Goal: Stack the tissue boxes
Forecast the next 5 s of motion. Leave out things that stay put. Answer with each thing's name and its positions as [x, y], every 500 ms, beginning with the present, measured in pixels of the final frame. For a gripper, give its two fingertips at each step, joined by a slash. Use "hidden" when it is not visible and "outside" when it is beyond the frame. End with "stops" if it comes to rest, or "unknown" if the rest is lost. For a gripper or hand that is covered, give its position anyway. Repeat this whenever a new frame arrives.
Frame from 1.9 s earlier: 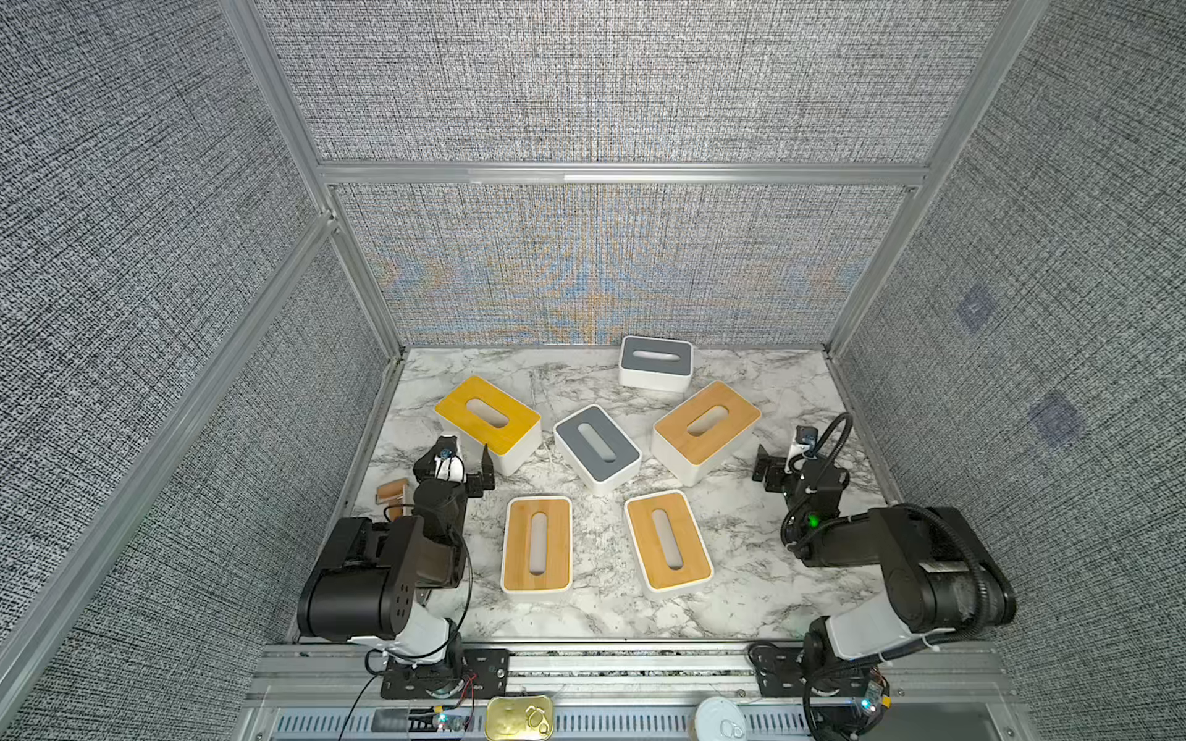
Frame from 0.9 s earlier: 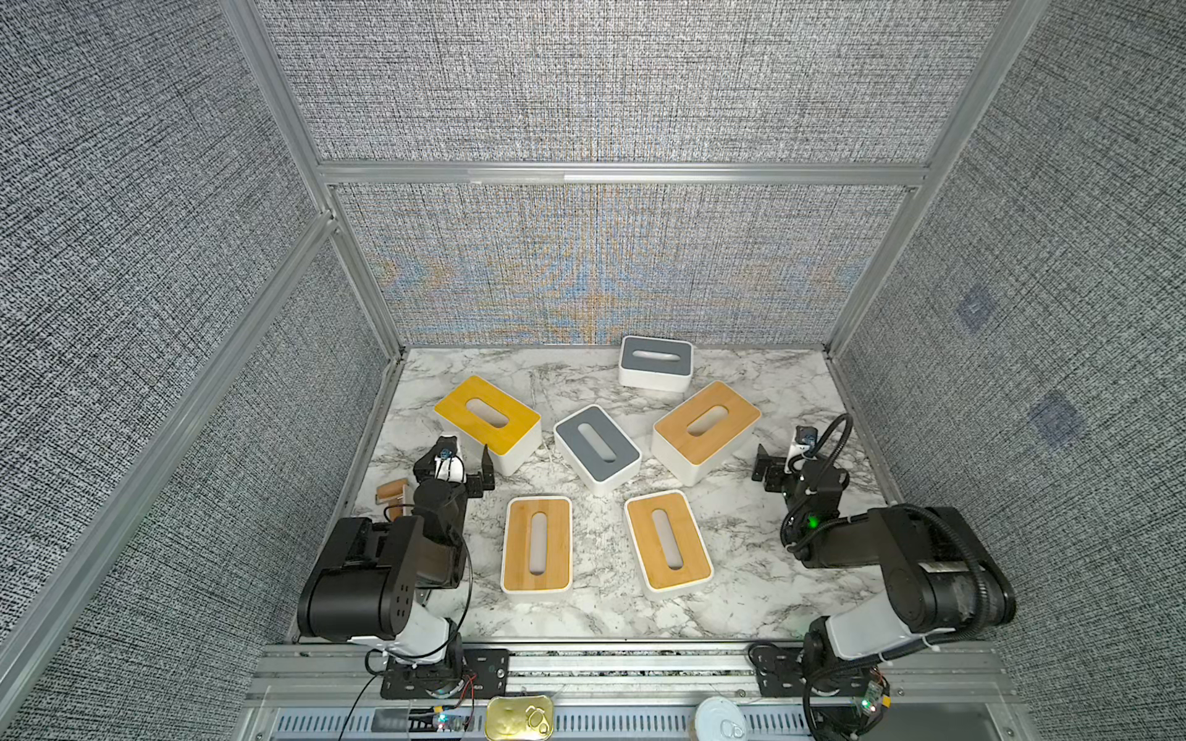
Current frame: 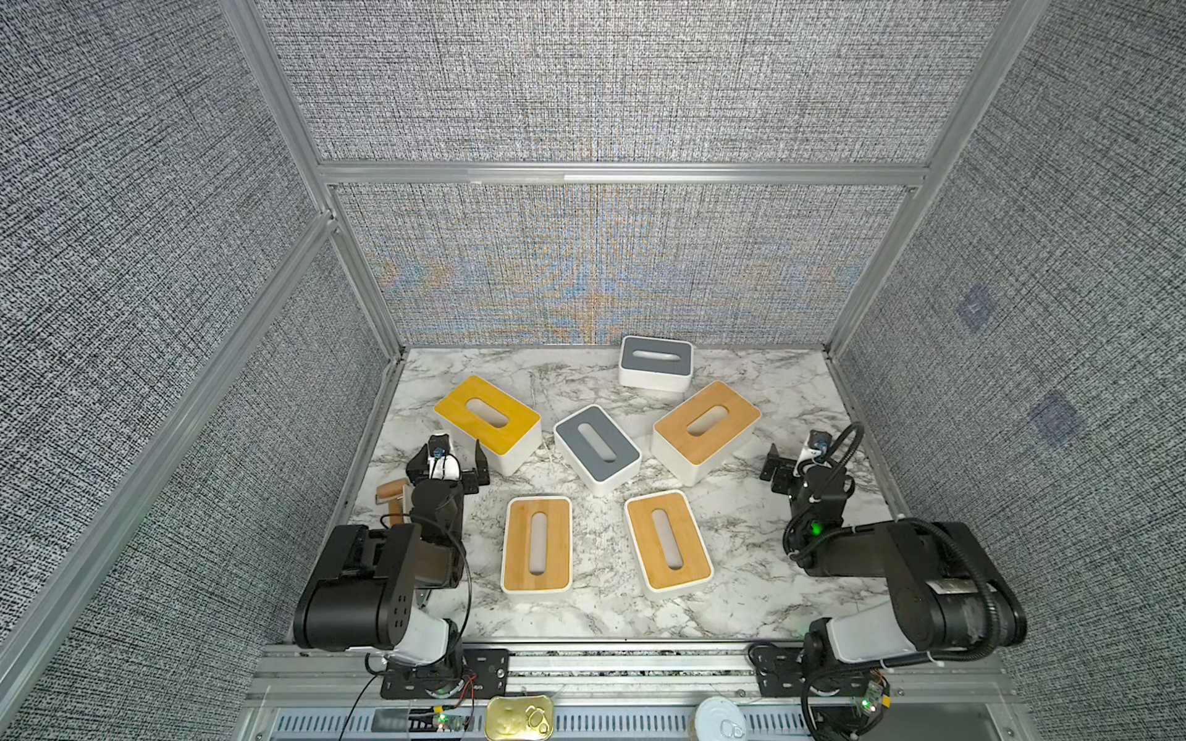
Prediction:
yellow-lid tissue box: [489, 422] [489, 422] [489, 422] [489, 422] [487, 422] [474, 419] [461, 416] [450, 413] stops
grey-lid tissue box: [597, 448] [597, 448] [597, 448] [597, 448] [593, 446] [577, 436] [561, 427] [548, 419] stops
robot's left gripper: [428, 447]/[477, 443] [390, 413]/[441, 393] [455, 406]/[494, 397] [550, 429]/[587, 427] [589, 456]/[634, 461] [592, 461]/[635, 473] [574, 450]/[615, 459] [543, 426]/[583, 430] [561, 436]/[607, 436] [616, 451]/[650, 451] [634, 447]/[665, 446]
robot's right gripper: [774, 447]/[822, 456] [806, 399]/[851, 424] [796, 387]/[831, 416] [740, 382]/[776, 405] [751, 419]/[787, 444] [748, 419]/[782, 443] [745, 421]/[779, 444] [739, 420]/[775, 442] [752, 377]/[784, 403] [735, 377]/[758, 403] [729, 383]/[750, 408]

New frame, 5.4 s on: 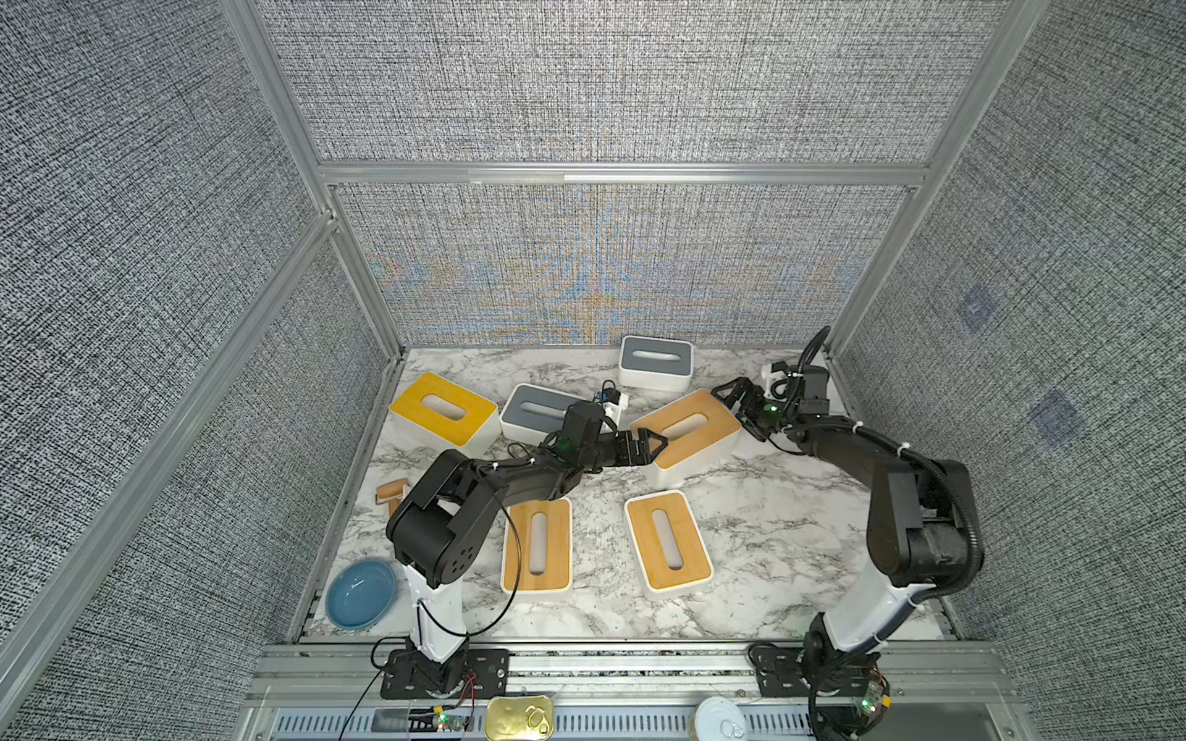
large wood-lid tissue box: [686, 435] [667, 435] [652, 437] stops
robot's left gripper: [635, 445]/[667, 443] [621, 442]/[654, 437] [602, 446]/[635, 439] [598, 445]/[631, 439] [576, 426]/[614, 421] [475, 400]/[521, 381] [418, 414]/[454, 382] [427, 436]/[451, 408] [430, 439]/[448, 417] stops
robot's right gripper: [712, 391]/[733, 415] [691, 407]/[718, 428] [671, 419]/[700, 436] [666, 423]/[696, 440] [684, 405]/[717, 420] [683, 426]/[720, 433] [669, 454]/[707, 455] stops

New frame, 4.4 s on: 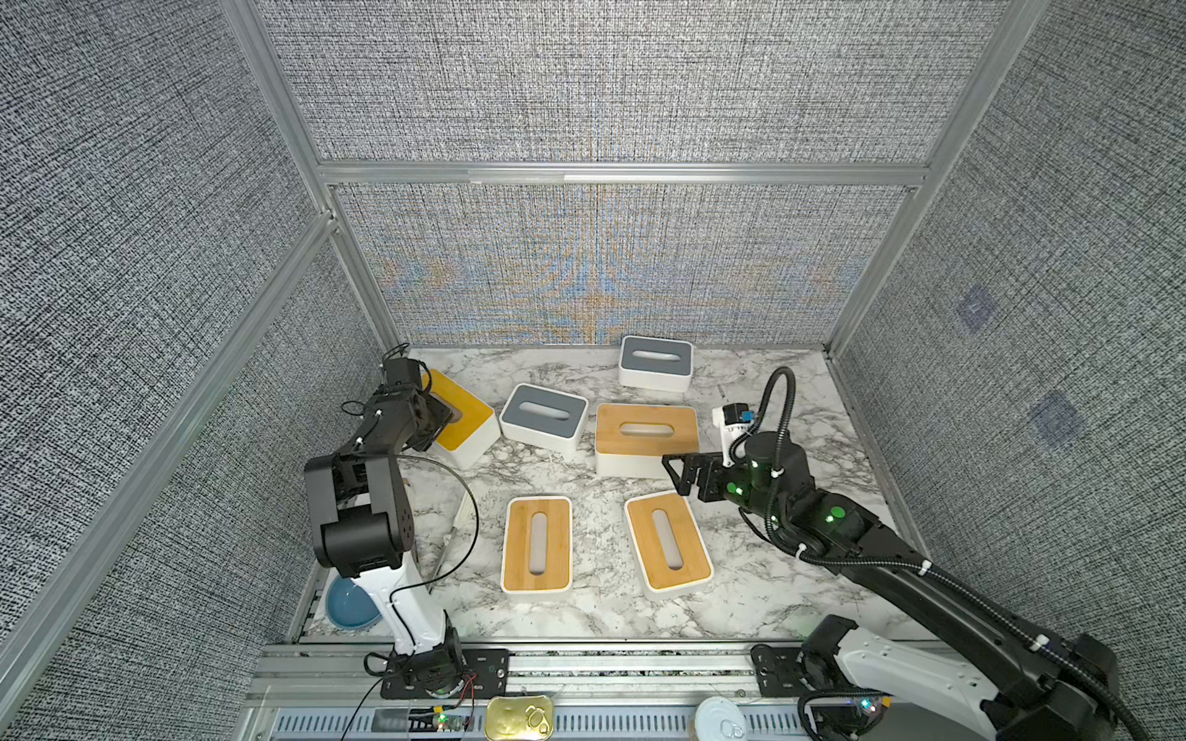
yellow-lid tissue box: [450, 415] [451, 411] [455, 403] [476, 383] [524, 375] [584, 383] [626, 398] [642, 403] stops
robot's left gripper: [430, 437]/[444, 419] [429, 433]/[444, 416] [426, 423]/[441, 406] [447, 393]/[466, 380] [494, 379]/[516, 373] [557, 374]/[578, 377] [602, 385]/[621, 392] [616, 388]/[635, 396] [616, 388]/[634, 396] [612, 380]/[636, 389] [579, 400]/[618, 409]
robot's right gripper: [663, 459]/[702, 457] [662, 460]/[702, 458] [664, 458]/[704, 456] [671, 452]/[712, 450] [680, 447]/[723, 445] [694, 441]/[738, 441] [700, 440]/[745, 441] [701, 441]/[746, 442] [700, 442]/[745, 442] [700, 441]/[746, 442] [698, 422]/[742, 427]

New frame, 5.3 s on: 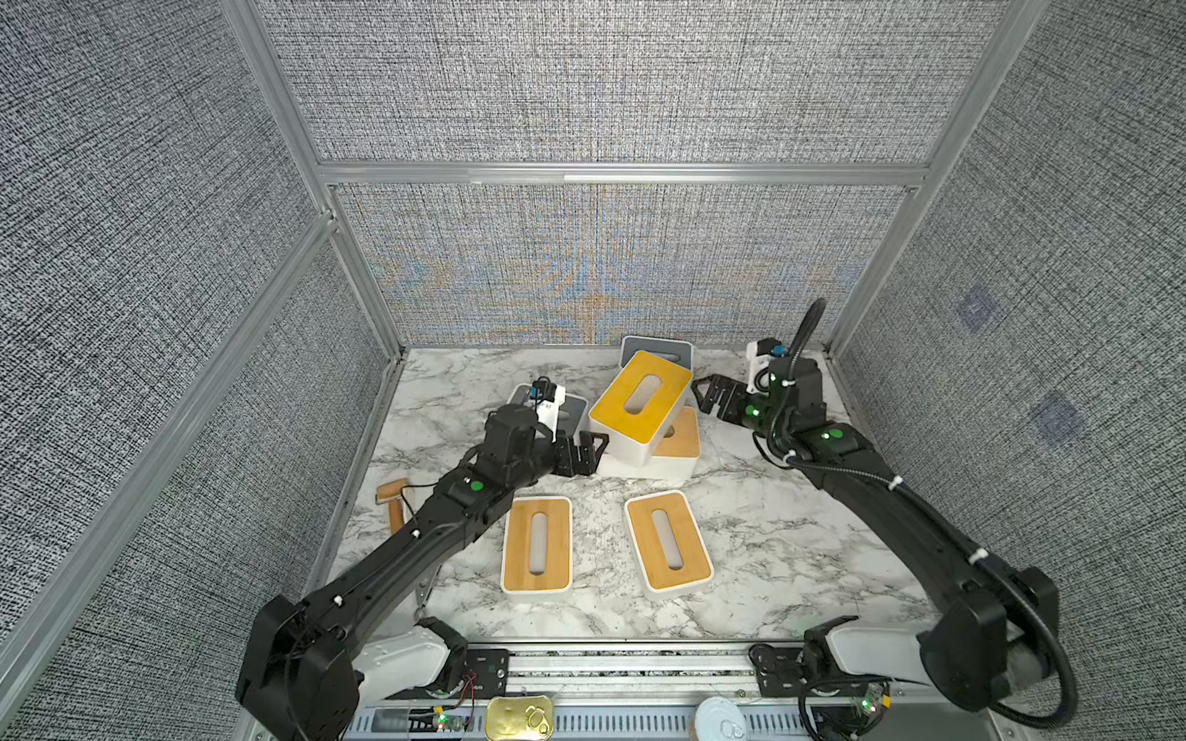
robot's left gripper: [566, 434]/[608, 439] [579, 443]/[613, 443] [586, 444]/[619, 441] [589, 441]/[621, 438] [593, 438]/[626, 435] [595, 435]/[629, 433] [593, 426]/[628, 427] [589, 416]/[624, 416] stops
robot's right gripper: [694, 383]/[731, 396] [670, 361]/[698, 376] [662, 367]/[689, 379] [657, 364]/[682, 373] [661, 376]/[684, 382] [673, 394]/[696, 398] [691, 403]/[717, 411] [683, 396]/[711, 407] [679, 411]/[706, 420] [683, 402]/[713, 411] [670, 405]/[699, 413]

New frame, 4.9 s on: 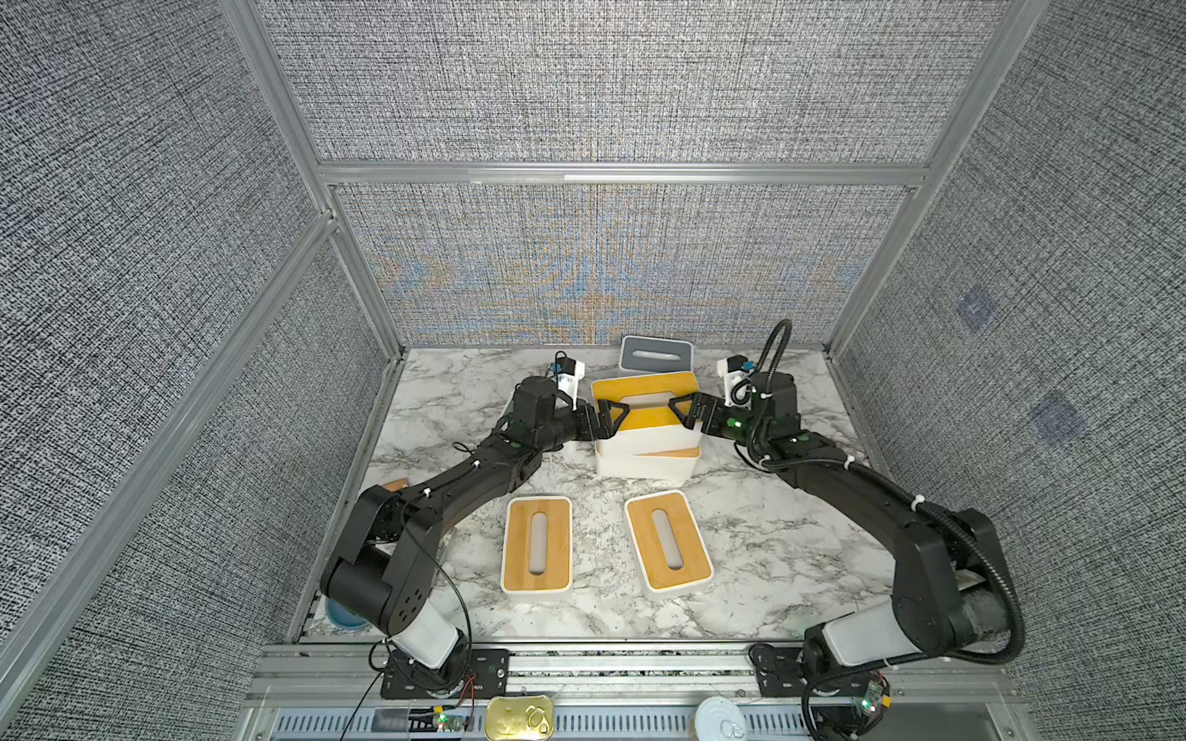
robot's left gripper: [595, 410]/[628, 409] [597, 412]/[630, 411] [597, 410]/[630, 408] [597, 409]/[629, 407] [577, 411]/[611, 412] [559, 471]/[589, 480] [560, 493]/[588, 507] [560, 495]/[587, 510] [560, 489]/[587, 505] [561, 490]/[588, 504] [579, 485]/[604, 493]
robot's right gripper: [669, 402]/[699, 410] [672, 413]/[701, 421] [671, 415]/[699, 423] [672, 414]/[701, 422] [691, 409]/[723, 416] [681, 488]/[722, 488] [676, 526]/[719, 522] [671, 535]/[702, 530] [672, 539]/[696, 536] [677, 543]/[699, 539] [673, 538]/[695, 529]

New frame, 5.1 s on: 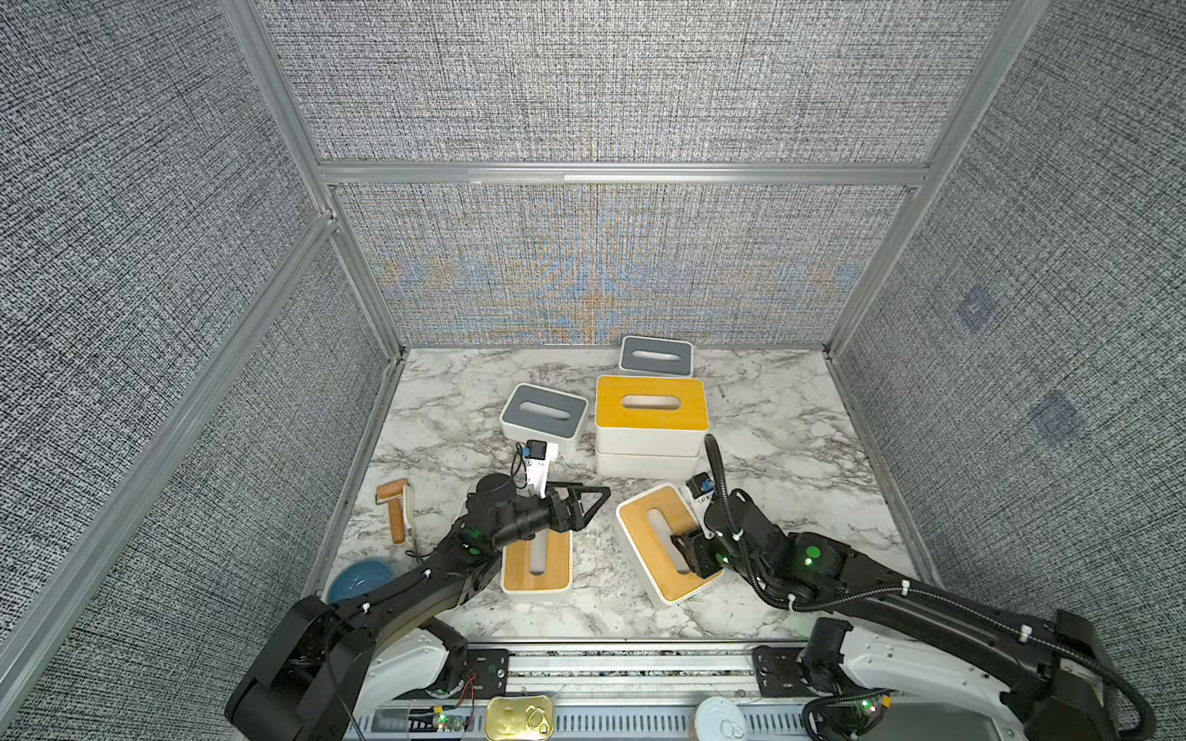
white-rimmed wood-lid tissue box: [669, 545] [667, 541] [668, 543] [669, 539] [671, 539] [670, 540] [669, 541] [668, 532] [671, 485] [669, 422] [656, 383]
robot's left gripper: [584, 487]/[609, 493] [596, 485]/[624, 488] [604, 509]/[630, 516] [614, 513]/[633, 518] [620, 518]/[636, 520] [623, 515]/[639, 517] [618, 510]/[634, 511] [616, 495]/[632, 496] [620, 461]/[635, 462] [609, 399]/[625, 392] [602, 392]/[612, 375]
robot's right gripper: [673, 538]/[693, 528] [667, 533]/[686, 519] [673, 531]/[692, 517] [674, 530]/[693, 515] [675, 534]/[695, 519] [677, 532]/[697, 518] [670, 527]/[700, 506] [690, 518]/[725, 495] [705, 515]/[748, 491] [717, 513]/[759, 491] [707, 517]/[749, 495]

